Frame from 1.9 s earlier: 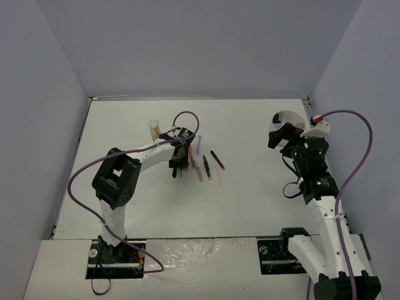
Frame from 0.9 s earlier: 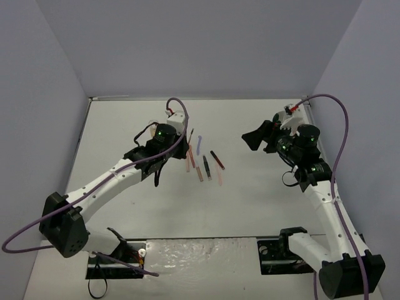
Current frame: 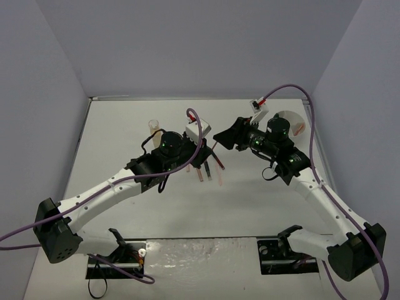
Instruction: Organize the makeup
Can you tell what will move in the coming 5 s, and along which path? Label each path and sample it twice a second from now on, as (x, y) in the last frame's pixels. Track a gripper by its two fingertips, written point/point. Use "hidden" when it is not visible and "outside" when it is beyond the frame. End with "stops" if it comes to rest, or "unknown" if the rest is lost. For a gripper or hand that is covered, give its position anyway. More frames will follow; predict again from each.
thin rose-gold makeup brush: (214, 145) (216, 141) (223, 140) hidden hidden hidden (299, 129) (299, 129) hidden hidden hidden
robot's left gripper: (212, 150)/(213, 151) (213, 146)/(214, 147) (209, 144)/(218, 150) (174, 142)/(197, 148) (128, 141)/(153, 139) (122, 148)/(147, 147) (121, 149)/(145, 147) (126, 149)/(149, 146) (161, 148)/(182, 146) (187, 150)/(195, 149) (190, 153)/(194, 153)
robot's right gripper: (214, 136)/(222, 135) (213, 138)/(216, 137) (218, 136)/(219, 136) (278, 121)/(280, 122) (315, 118)/(316, 119) (308, 113)/(309, 113) (302, 115)/(307, 119) (293, 104)/(313, 112) (277, 120)/(299, 127) (262, 130)/(284, 134) (257, 137)/(280, 140)

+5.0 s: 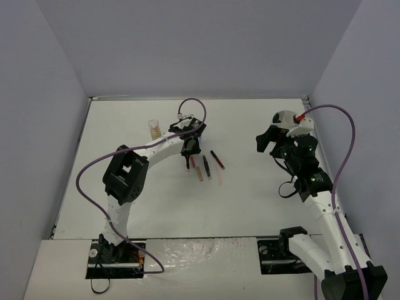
coral powder brush: (191, 156) (192, 156) (193, 155) (196, 155) (195, 154) (215, 142) (231, 135) (235, 135) (235, 135) (238, 136) hidden
robot's left gripper: (190, 153)/(194, 153) (191, 155)/(194, 155) (191, 157)/(195, 156) (193, 155)/(196, 155) (194, 155)/(195, 155) (213, 137)/(215, 137) (230, 139)/(232, 140) (235, 139)/(236, 141) (235, 139)/(237, 141) (222, 136)/(237, 146) (150, 125)/(174, 128)
robot's right gripper: (257, 137)/(280, 140) (258, 138)/(281, 141) (258, 138)/(281, 142) (258, 138)/(281, 141) (258, 138)/(281, 142) (247, 134)/(267, 134) (236, 131)/(250, 130) (233, 131)/(242, 131) (233, 133)/(235, 133) (241, 132)/(243, 132) (298, 118)/(301, 119)

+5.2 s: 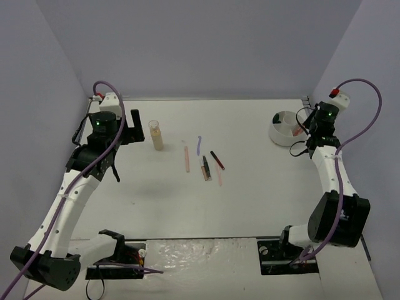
pink eyebrow razor: (219, 175) (219, 175) (219, 175) (219, 175) (219, 175) (219, 175) (219, 175) (219, 175) (222, 168) (246, 145) (273, 127)
red lip gloss with black cap: (217, 160) (217, 160) (217, 160) (217, 160) hidden hidden hidden hidden hidden (223, 157) (227, 156)
robot's left gripper: (115, 129)/(141, 127) (105, 139)/(132, 137) stops
robot's right gripper: (313, 116)/(315, 117) (310, 113)/(312, 114) (302, 116)/(307, 119) (290, 107)/(305, 112) (222, 143)/(236, 142) (208, 169)/(220, 167) (213, 170)/(220, 169) (214, 171)/(220, 170) (218, 168)/(219, 168) (244, 124)/(246, 123) (277, 110)/(278, 110)

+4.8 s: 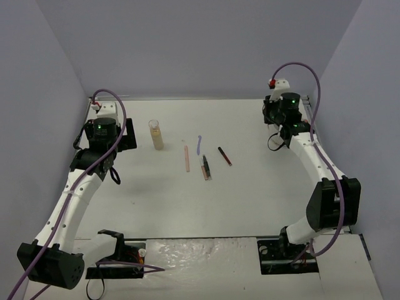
red lip gloss with black cap: (225, 156) (229, 155) (232, 153) (236, 152) (241, 150) hidden hidden hidden (262, 143) hidden (268, 141)
lavender eyebrow razor: (199, 145) (199, 145) (199, 145) (199, 145) (199, 145) (199, 145) (199, 145) (198, 145) (197, 144) (207, 134) hidden
robot's right gripper: (264, 111)/(266, 111) (274, 117)/(276, 116) (276, 116)/(278, 115) (276, 122)/(278, 120) (272, 116)/(282, 112) (212, 123)/(228, 121) (199, 139)/(213, 138) (195, 142)/(206, 141) (198, 141)/(201, 141) (200, 129)/(202, 129) (254, 104)/(256, 103)

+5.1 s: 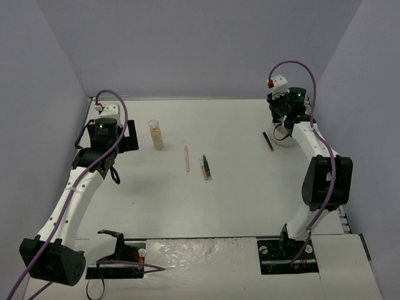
robot's right gripper: (270, 107)/(272, 105) (278, 113)/(280, 112) (276, 118)/(278, 117) (277, 123)/(280, 121) (277, 126)/(281, 124) (278, 116)/(291, 114) (294, 127)/(315, 134) (295, 132)/(316, 140) (289, 134)/(309, 141) (281, 133)/(301, 139) (282, 126)/(304, 133)

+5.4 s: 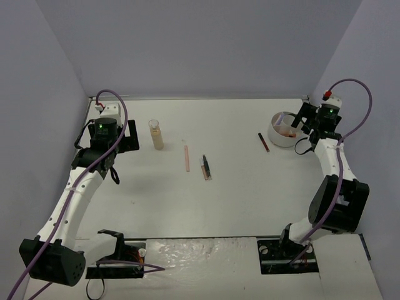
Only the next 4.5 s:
red lip gloss with black cap: (264, 142) (264, 142) (264, 142) (264, 142) (264, 142) (264, 142) (271, 137) (285, 126) (299, 114) (308, 117)
robot's right gripper: (296, 121)/(318, 130) (286, 123)/(307, 130) (255, 129)/(271, 126) (251, 131)/(264, 128) (250, 138)/(261, 134) (252, 138)/(263, 135) (254, 138)/(259, 137) (254, 140)/(256, 140) (301, 100)/(304, 101) (317, 106)/(319, 107)

